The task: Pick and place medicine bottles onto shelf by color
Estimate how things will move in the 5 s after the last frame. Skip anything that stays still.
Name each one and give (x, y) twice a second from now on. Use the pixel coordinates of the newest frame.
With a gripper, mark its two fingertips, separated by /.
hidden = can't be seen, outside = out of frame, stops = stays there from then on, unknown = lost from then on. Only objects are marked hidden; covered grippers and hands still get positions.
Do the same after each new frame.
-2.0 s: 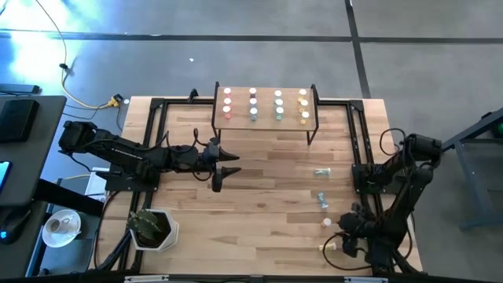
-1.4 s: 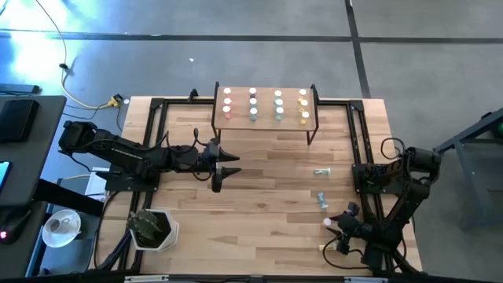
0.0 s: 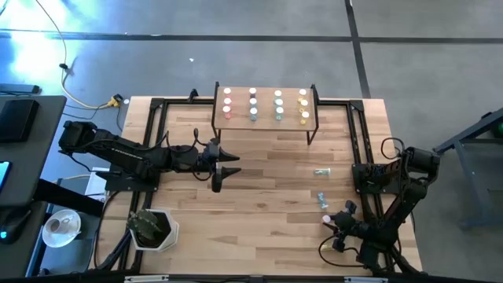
pink medicine bottle: (325, 221) (320, 214) (307, 200) (289, 190) (277, 178) (269, 172) (262, 173) (258, 178) (255, 179) stops
robot's left gripper: (240, 159)/(241, 169) (240, 159)/(241, 169) (239, 165)/(239, 176) (241, 164)/(241, 175) (245, 157)/(244, 168) (245, 147)/(244, 158) (248, 163)/(246, 173) (255, 172)/(253, 182) stops
robot's right gripper: (323, 222)/(324, 218) (316, 215)/(318, 211) (305, 204)/(307, 200) (285, 195)/(285, 191) (276, 185)/(276, 181) (268, 174)/(267, 169) (262, 182)/(262, 178) (258, 182)/(257, 178) (255, 184)/(255, 180) stops

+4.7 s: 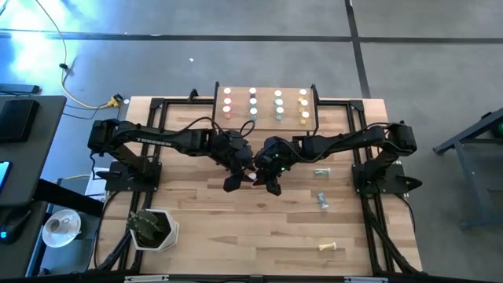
pink medicine bottle: (253, 178) (253, 178) (253, 178) (255, 176) (255, 174) (246, 159) (230, 138) (223, 123) (227, 121) stops
robot's left gripper: (254, 172)/(253, 182) (254, 174)/(253, 180) (254, 174)/(253, 179) (255, 173)/(254, 178) (255, 169)/(254, 175) (249, 154)/(249, 160) (230, 132)/(232, 138) (224, 118)/(227, 123) stops
robot's right gripper: (253, 183)/(253, 179) (253, 183)/(253, 179) (253, 182)/(253, 178) (256, 183)/(255, 175) (263, 180)/(262, 171) (276, 166)/(275, 156) (291, 158)/(290, 147) stops

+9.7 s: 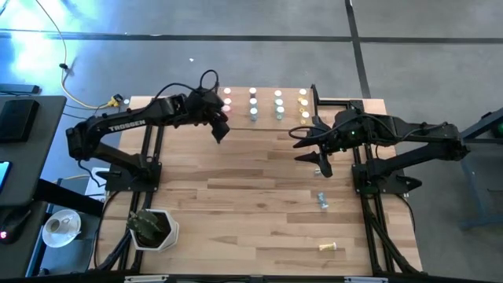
robot's left gripper: (221, 110)/(227, 118) (213, 114)/(218, 122) (212, 131)/(216, 140) (217, 127)/(221, 137) (220, 123)/(223, 132) (222, 122)/(225, 132) (221, 122)/(225, 131) (221, 124)/(225, 133) (222, 137)/(226, 147) (226, 160)/(228, 170) (226, 166)/(227, 177)
robot's right gripper: (295, 158)/(294, 148) (295, 159)/(294, 148) (296, 159)/(295, 149) (296, 159)/(295, 149) (296, 159)/(295, 149) (296, 159)/(295, 149) (296, 159)/(295, 149) (296, 159)/(295, 149) (298, 161)/(298, 151) (303, 167)/(305, 159) (310, 185)/(315, 179)

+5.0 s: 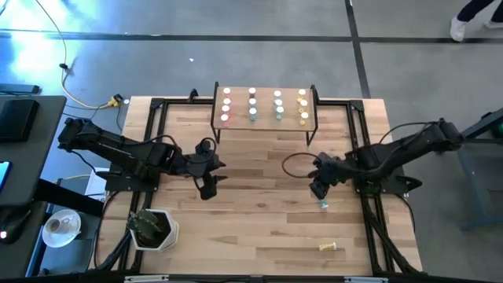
robot's right gripper: (310, 185)/(315, 179) (320, 181)/(326, 176) (322, 190)/(328, 186) (327, 200)/(327, 191) (317, 202)/(315, 192) (307, 189)/(302, 180) (320, 187)/(313, 181) (325, 196)/(317, 192) (325, 198)/(317, 193) (323, 203)/(315, 199) (321, 202)/(317, 200)

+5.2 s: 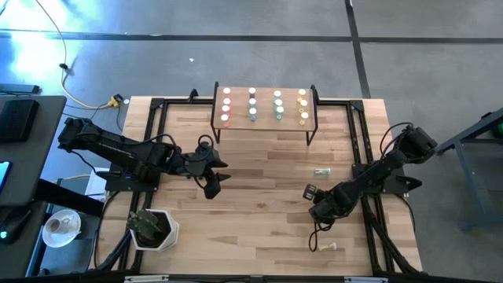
blue medicine bottle: hidden hidden hidden (263, 171) (261, 158) (255, 149) stops
robot's left gripper: (228, 166)/(230, 176) (228, 166)/(230, 176) (228, 166)/(230, 176) (229, 164)/(230, 175) (233, 142)/(235, 153) (233, 127)/(235, 138) (240, 135)/(241, 145) (252, 142)/(252, 152) (255, 143)/(255, 153) stops
robot's right gripper: (320, 202)/(317, 200) (313, 202)/(310, 199) (284, 200)/(283, 196) (263, 180)/(264, 175) (257, 159)/(258, 155) (252, 153)/(253, 148) stops

